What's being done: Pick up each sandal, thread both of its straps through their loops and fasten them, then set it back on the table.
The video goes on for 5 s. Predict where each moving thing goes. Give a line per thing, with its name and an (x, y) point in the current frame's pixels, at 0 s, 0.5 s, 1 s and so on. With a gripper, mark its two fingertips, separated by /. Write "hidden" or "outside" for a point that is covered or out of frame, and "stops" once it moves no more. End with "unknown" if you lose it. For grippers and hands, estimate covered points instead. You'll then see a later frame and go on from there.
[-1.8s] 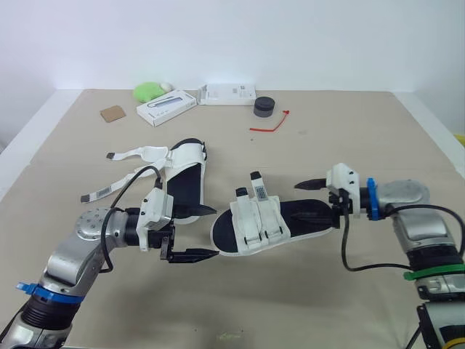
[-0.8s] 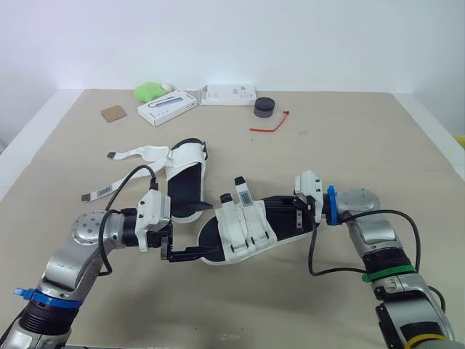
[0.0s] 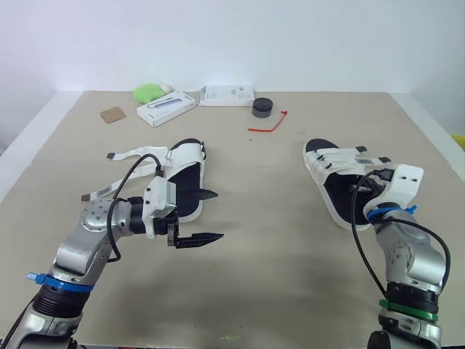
white and black sandal: (180, 178) (180, 178) (180, 178) (180, 178) (180, 178) (180, 177) (180, 175) (180, 173) (190, 186) (202, 203) (214, 220)
left gripper: (218, 195)/(224, 235) (221, 196)/(227, 236) (223, 194)/(230, 234) (208, 185)/(222, 215) (192, 175)/(215, 196) (188, 169)/(209, 183) (191, 164)/(205, 173) (193, 159)/(200, 163) (200, 179)/(204, 183) (208, 207)/(211, 210) (216, 234)/(218, 237)
right gripper: (349, 182)/(347, 188) (352, 177)/(349, 182) (339, 163)/(324, 167) (302, 165)/(294, 183) (265, 168)/(263, 198) (252, 169)/(252, 204) (253, 168)/(253, 204) (255, 168)/(254, 204) (255, 169)/(255, 205) stops

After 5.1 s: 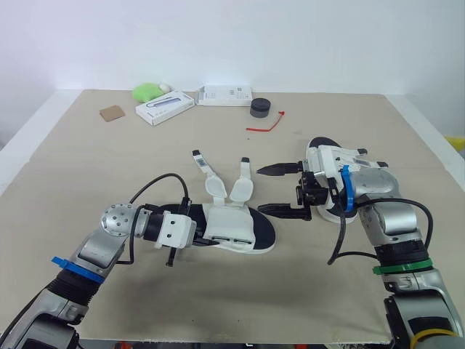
left gripper: (217, 239)/(219, 243) (212, 228)/(214, 244) (208, 216)/(208, 245) (203, 205)/(203, 246) (204, 203)/(205, 242) (207, 184)/(215, 215) (208, 181)/(208, 191) (215, 167)/(204, 181) (215, 162)/(206, 173) (213, 160)/(209, 164) (213, 153)/(211, 155)
right gripper: (256, 171)/(257, 208) (259, 183)/(259, 210) (262, 196)/(261, 212) (264, 208)/(263, 214) (259, 219)/(258, 223) (258, 221)/(257, 226) (257, 222)/(256, 227) (253, 218)/(252, 224) stops

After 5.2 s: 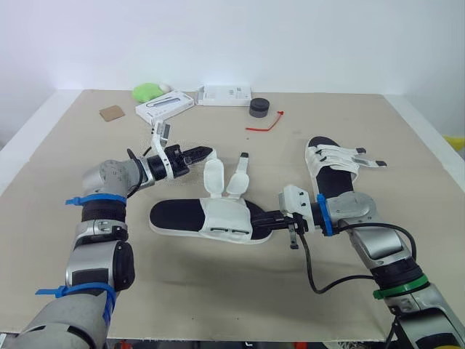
left gripper: (213, 149)/(211, 152) (226, 196)/(226, 199) (221, 201)/(220, 205) (217, 206)/(216, 210) (216, 209)/(214, 214) (216, 203)/(214, 213) (217, 184)/(218, 207) (218, 165)/(222, 200) (229, 182)/(225, 220) (232, 181)/(225, 217) (243, 196)/(235, 238)

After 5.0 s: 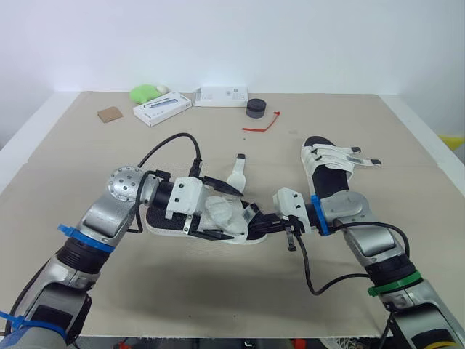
left gripper: (243, 196)/(235, 238) (233, 218)/(223, 257) (228, 227)/(221, 263) (236, 225)/(235, 256) (244, 216)/(250, 233) (248, 213)/(255, 221) (243, 196)/(241, 199) (238, 196)/(242, 202) (247, 212)/(253, 219) (248, 216)/(254, 223) (251, 213)/(256, 219)

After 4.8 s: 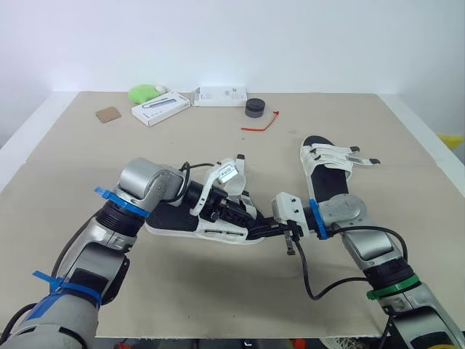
left gripper: (249, 216)/(255, 222) (253, 209)/(257, 214) (246, 207)/(249, 211) (228, 206)/(230, 211) (226, 197)/(226, 202) (220, 217)/(218, 221) (202, 252)/(200, 256) (208, 230)/(208, 245) (220, 214)/(219, 228) (227, 219)/(223, 221) (238, 208)/(231, 213)

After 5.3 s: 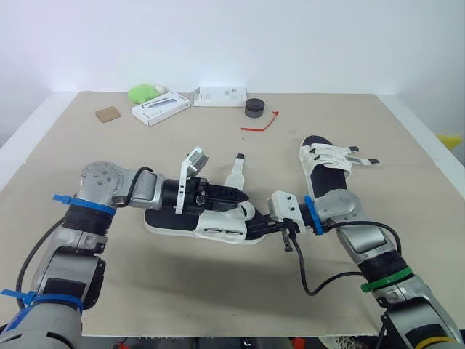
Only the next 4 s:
left gripper: (249, 197)/(238, 207) (254, 195)/(243, 205) (249, 189)/(241, 196) (231, 185)/(226, 192) (228, 180)/(225, 197) (225, 175)/(224, 203) (230, 175)/(227, 206) (233, 186)/(230, 200) (233, 189)/(232, 192)

